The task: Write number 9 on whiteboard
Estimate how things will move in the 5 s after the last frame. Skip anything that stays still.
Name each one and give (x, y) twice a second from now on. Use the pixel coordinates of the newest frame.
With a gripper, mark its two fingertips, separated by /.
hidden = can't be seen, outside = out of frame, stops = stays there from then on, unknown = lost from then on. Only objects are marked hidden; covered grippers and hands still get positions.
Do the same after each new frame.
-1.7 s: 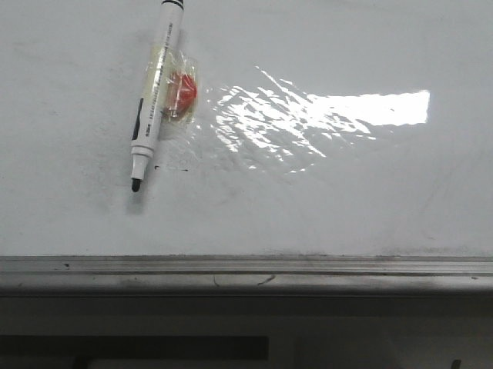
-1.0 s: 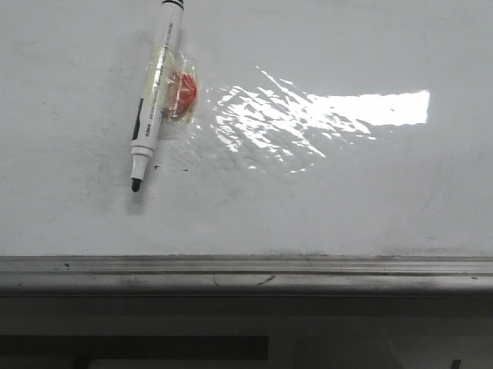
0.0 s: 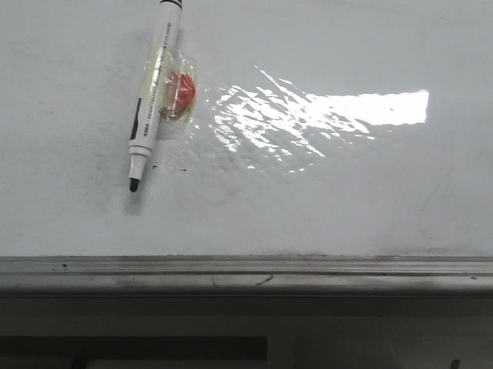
white marker with taped red magnet: (158, 92) (158, 92) (158, 92) (157, 93) (154, 100) (151, 98) (152, 92) (153, 88) (156, 87) (183, 91) (334, 71)
left gripper: outside outside (65, 106)/(25, 129) (150, 121)/(104, 68) (126, 180)/(106, 109) (108, 200)/(104, 152) (109, 196)/(105, 148) (110, 193)/(107, 145) (113, 192)/(108, 144) (108, 201)/(104, 152) outside
right gripper: outside outside outside outside outside outside outside (126, 73)/(153, 48) (112, 105)/(143, 75) (80, 101)/(116, 81) outside

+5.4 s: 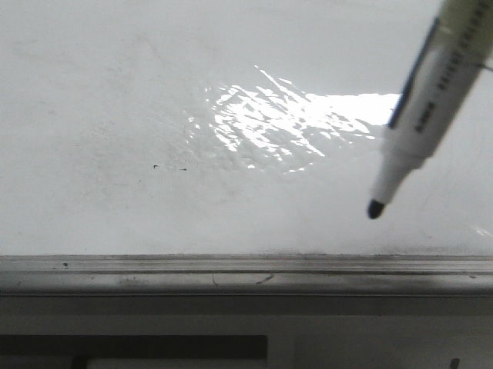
white marker with taped red magnet: (454, 55) (413, 23) (388, 4) (390, 6) (391, 7) (390, 8) (389, 8) (388, 8) (388, 7) (381, 4) (396, 20)

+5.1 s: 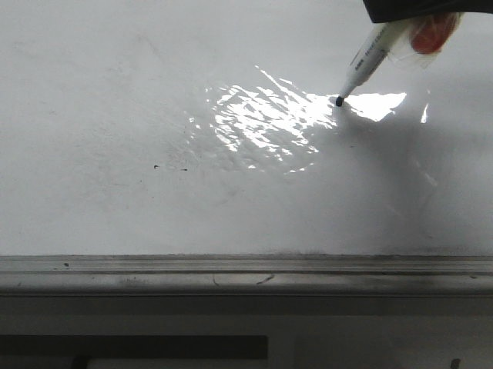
white marker with taped red magnet: (401, 25) (384, 65) (427, 43) (436, 61) (378, 39) (263, 35) (230, 22) (219, 53) (206, 79) (162, 86) (130, 73)
left gripper: outside outside outside outside outside (168, 150)/(158, 85) (251, 146)/(185, 85) (237, 187)/(207, 148) (222, 218)/(206, 189) (176, 196)/(146, 158) (143, 151)/(113, 100)
right gripper: (371, 11)/(385, 2) (350, 48)/(364, 29) (392, 34)/(406, 21) (395, 50)/(411, 32) (335, 19)/(354, 5) (212, 12)/(239, 2) (176, 2)/(208, 0) (119, 50)/(158, 33) outside outside outside

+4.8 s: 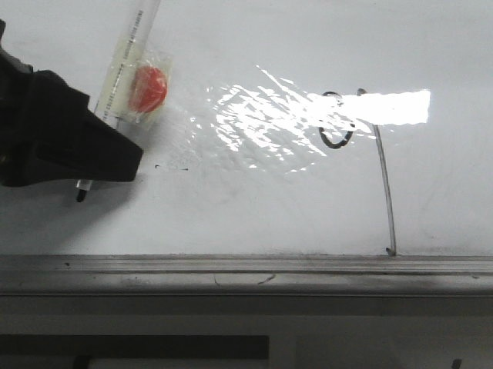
white marker with taped red magnet: (123, 85) (139, 56) (149, 65) (152, 75) (154, 85) (156, 95) stops
left gripper: (137, 165)/(91, 115) (153, 131)/(146, 77) (162, 137)/(162, 75) outside outside outside outside outside outside outside outside

